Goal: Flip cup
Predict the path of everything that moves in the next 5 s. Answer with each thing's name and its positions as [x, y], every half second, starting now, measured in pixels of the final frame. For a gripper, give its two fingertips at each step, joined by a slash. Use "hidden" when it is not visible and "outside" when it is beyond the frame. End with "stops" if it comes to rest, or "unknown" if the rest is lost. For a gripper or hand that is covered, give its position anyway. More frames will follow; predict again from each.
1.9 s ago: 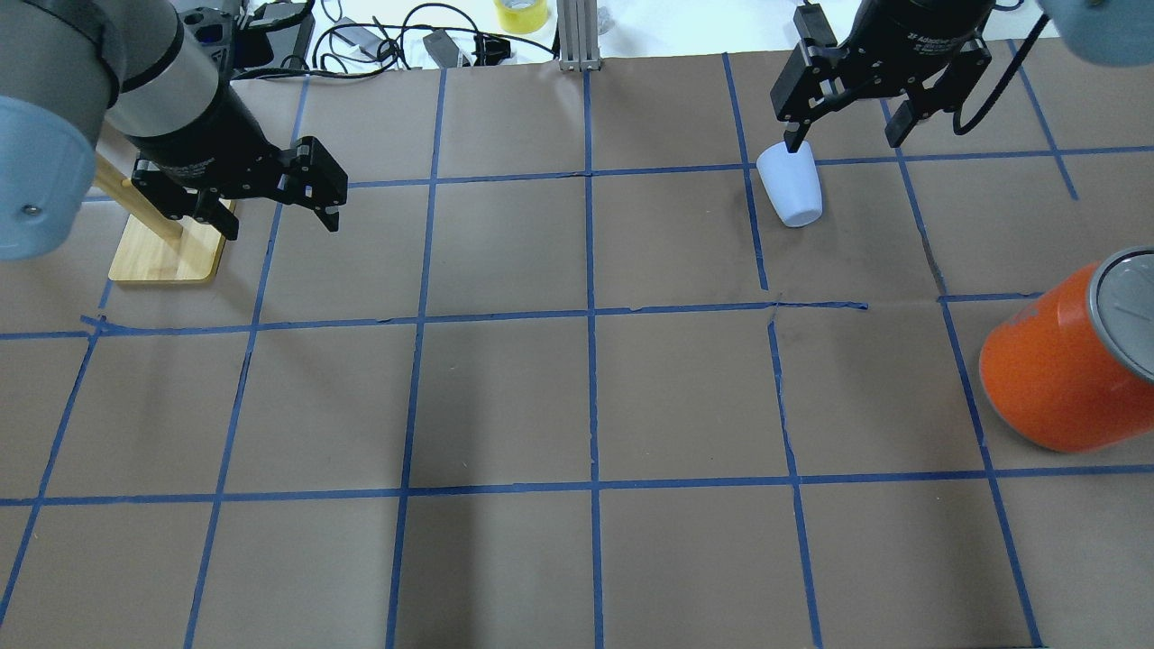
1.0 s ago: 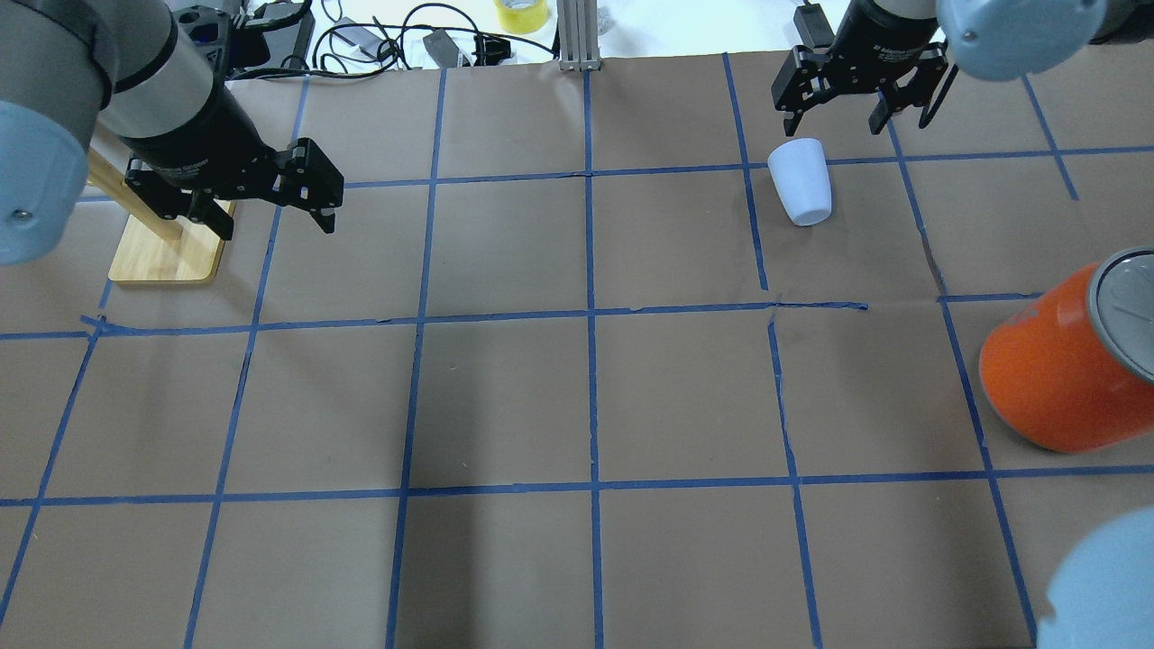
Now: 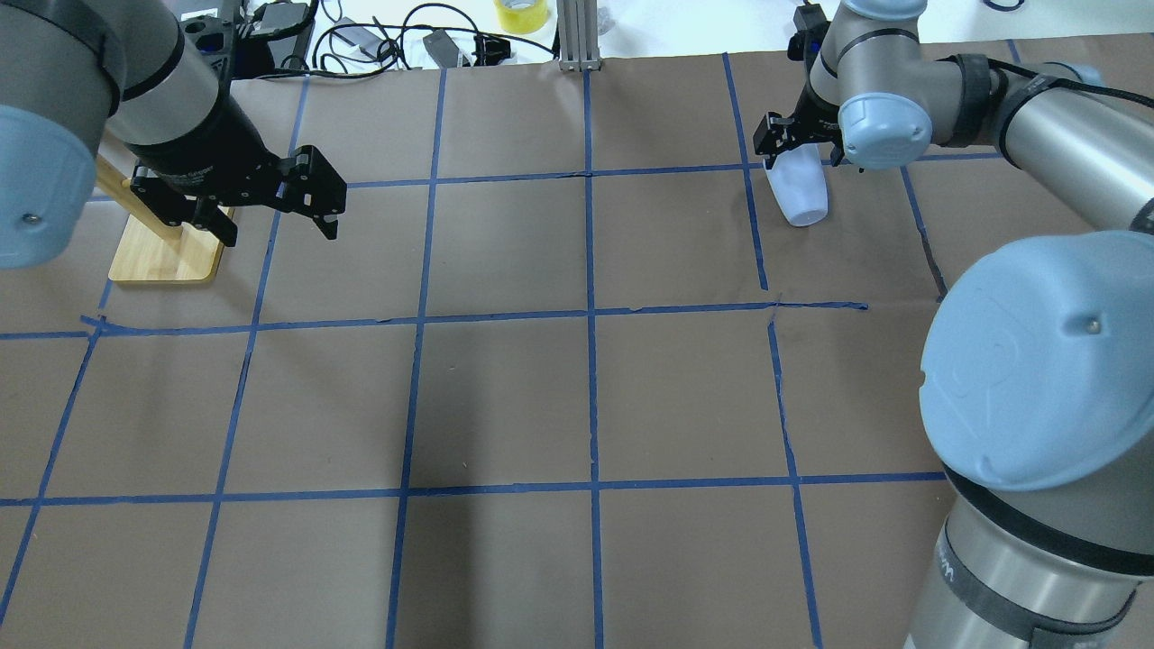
pale blue cup: [797, 182] [797, 182] [757, 188] [713, 195] [678, 200] hidden hidden [545, 263] stops
robot's left gripper: [239, 239]/[331, 231] [239, 240]/[331, 232] [239, 241]/[331, 233] [233, 246]/[326, 239] [233, 245]/[325, 237] [225, 241]/[318, 233] [188, 237]/[282, 224] stops
robot's right gripper: [772, 163]/[832, 161] [767, 174]/[826, 172] [769, 173]/[824, 170] [754, 158]/[807, 149] [621, 208]/[671, 188] [533, 255]/[575, 223] [506, 293]/[532, 249] [523, 291]/[526, 242] [532, 293]/[532, 246] [533, 295]/[535, 249] [533, 281]/[536, 224]

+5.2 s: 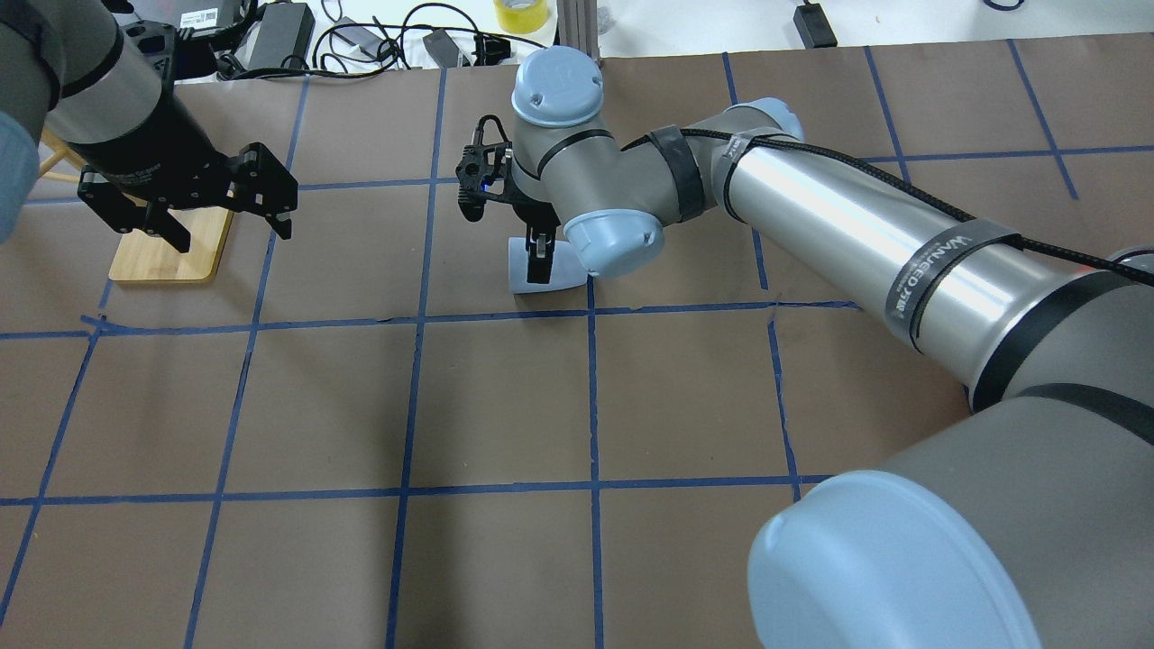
pale blue cup: [546, 265] [546, 265] [546, 265] [546, 265] [546, 265] [546, 265] [546, 265] [534, 260] [473, 233] [416, 213] [359, 209]
robot's left gripper: [192, 245]/[285, 232] [201, 243]/[292, 227] [270, 239]/[348, 219] [373, 232]/[436, 211] [448, 239]/[501, 219] [486, 261]/[536, 238] [518, 267]/[554, 247] [525, 246]/[544, 234] [489, 212]/[492, 211] [434, 187]/[437, 186] [373, 186]/[377, 186]
robot's right gripper: [537, 275]/[541, 217] [596, 233]/[618, 177] [715, 210]/[773, 156] [790, 145]/[881, 118] [828, 116]/[930, 106] [828, 117]/[930, 116] [823, 127]/[925, 129] [812, 122]/[914, 125] [810, 118]/[912, 122] [807, 124]/[909, 128] [808, 124]/[903, 128]

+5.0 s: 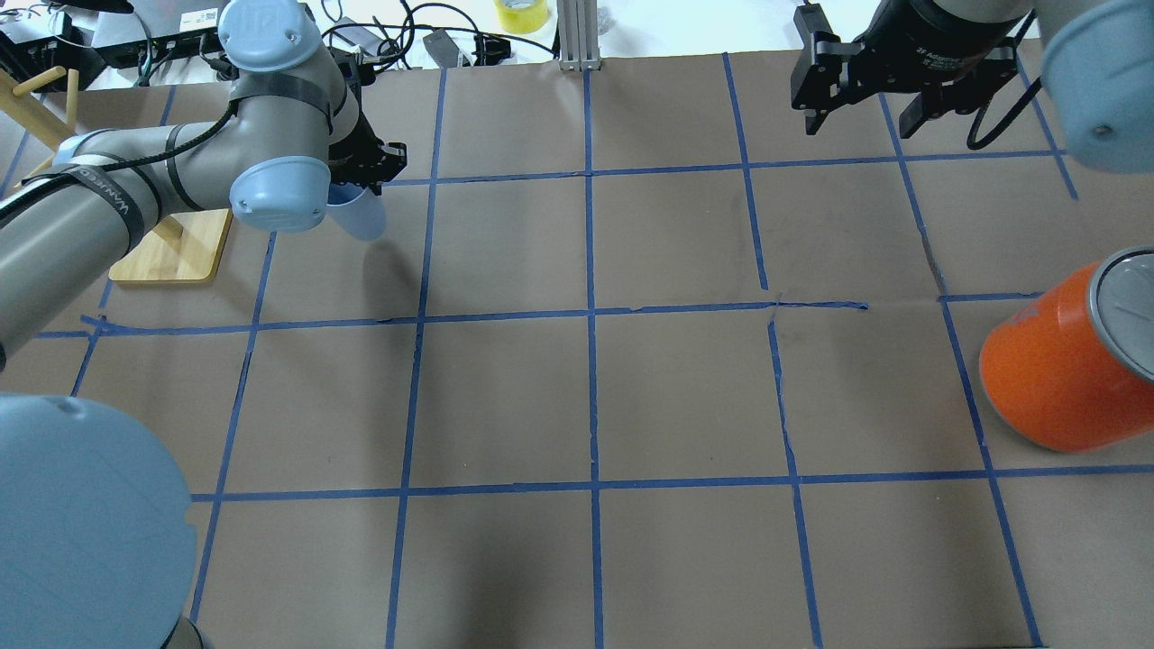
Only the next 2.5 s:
robot's left gripper: [371, 188]/[375, 188] [351, 203]/[354, 202] [335, 192]/[376, 186] [283, 177]/[356, 162] [229, 174]/[319, 157] [226, 225]/[320, 208]
robot's right gripper: [809, 124]/[902, 128] [830, 119]/[874, 120] [850, 118]/[856, 118] [817, 118]/[891, 121] [806, 123]/[907, 126] [803, 132]/[902, 135]

